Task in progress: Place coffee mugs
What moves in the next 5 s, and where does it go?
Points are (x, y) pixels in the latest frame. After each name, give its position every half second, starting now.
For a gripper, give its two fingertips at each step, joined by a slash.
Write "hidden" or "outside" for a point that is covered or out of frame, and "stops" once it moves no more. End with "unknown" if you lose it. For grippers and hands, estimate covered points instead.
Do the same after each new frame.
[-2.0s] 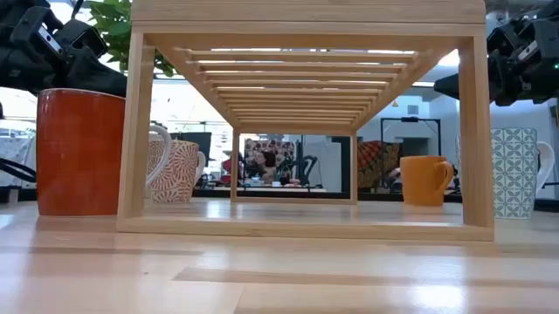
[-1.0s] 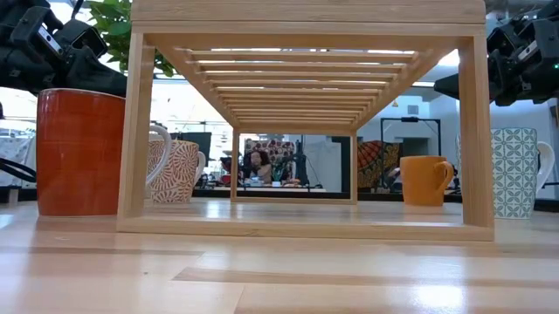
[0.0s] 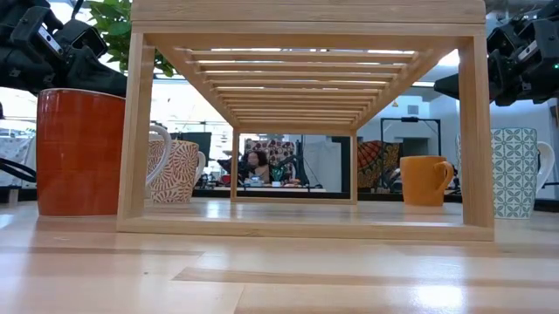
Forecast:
small orange mug: (425, 181) (425, 181) (425, 181) (425, 181) (425, 181) (425, 181) (425, 181) (428, 168) (427, 120) hidden hidden
right gripper: (434, 85)/(435, 89) (434, 85)/(435, 89) (466, 57)/(485, 63) (432, 37)/(463, 42) (423, 98)/(440, 101) (429, 145)/(456, 147) (429, 172)/(453, 171) (434, 164)/(442, 164) (438, 115)/(445, 115) outside outside

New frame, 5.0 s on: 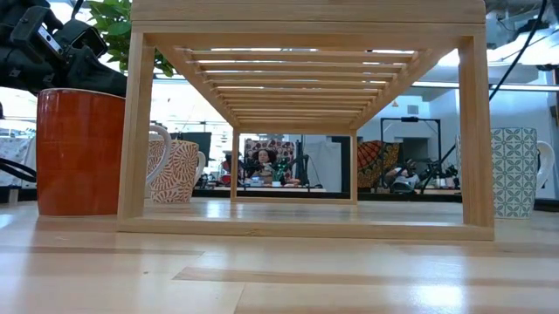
red and white patterned mug: (173, 171) (173, 171) (173, 171) (173, 171) (173, 171) (173, 171) (173, 171) (173, 171) (173, 171) (171, 170) (169, 145)
left gripper: (141, 92)/(145, 92) (141, 92)/(145, 92) (141, 92)/(145, 92) (141, 92)/(145, 92) (141, 92)/(145, 92) (134, 95)/(145, 92) (129, 99)/(149, 96) (143, 103)/(160, 103) (151, 129)/(165, 129) (154, 162)/(161, 160) (155, 145)/(160, 142)

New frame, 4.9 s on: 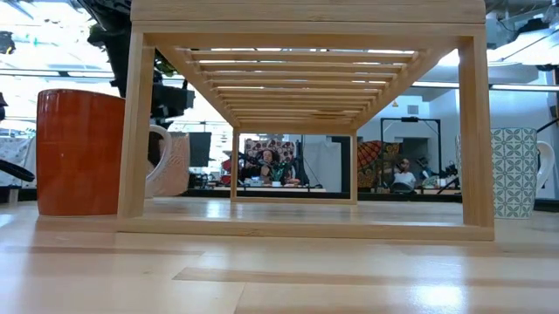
red and white patterned mug: (164, 164) (184, 74) hidden hidden hidden hidden hidden hidden hidden hidden hidden
left gripper: (154, 167)/(158, 164) (162, 63)/(168, 60) outside outside outside outside outside outside outside outside outside

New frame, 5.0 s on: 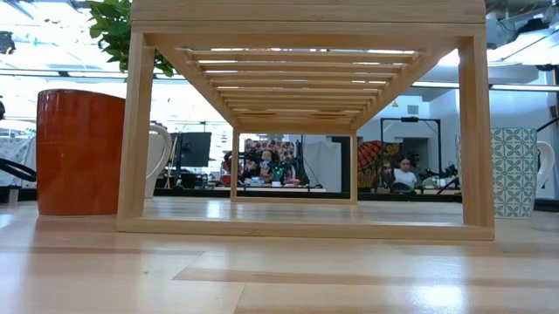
green and white patterned mug: (502, 173) (502, 173) (502, 173) (502, 173) (502, 173) (491, 116) (473, 31) hidden hidden hidden hidden
right gripper: outside outside (489, 100)/(509, 107) (490, 133)/(510, 137) (492, 158)/(508, 159) (489, 100)/(496, 102) (479, 12)/(486, 15) outside outside outside outside

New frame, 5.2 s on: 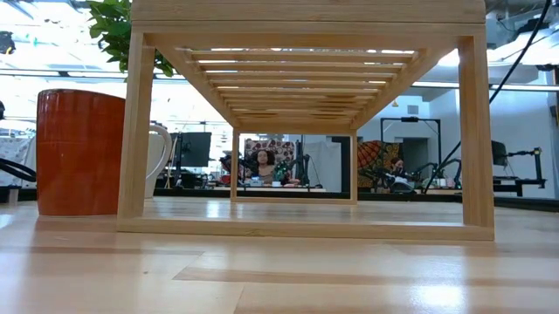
red mug with white handle: (93, 153) (93, 153) (93, 153) (93, 153) (93, 153) (86, 150) (79, 147) (142, 17) hidden hidden hidden
left gripper: outside outside outside outside (110, 78)/(135, 66) (100, 100)/(117, 95) (89, 123)/(98, 123) outside outside outside outside
right gripper: outside outside outside outside (449, 67)/(467, 66) (445, 66)/(464, 65) (442, 65)/(461, 64) (438, 60)/(459, 58) (435, 55)/(455, 48) stops

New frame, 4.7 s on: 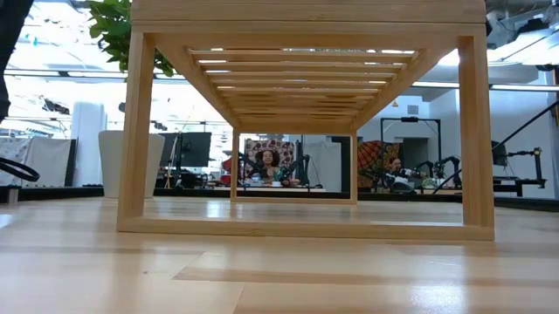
right gripper: (435, 55)/(455, 48) (435, 55)/(455, 48) (435, 55)/(455, 48) (435, 55)/(455, 48) (435, 55)/(455, 48) (434, 40)/(454, 35) outside outside outside outside outside

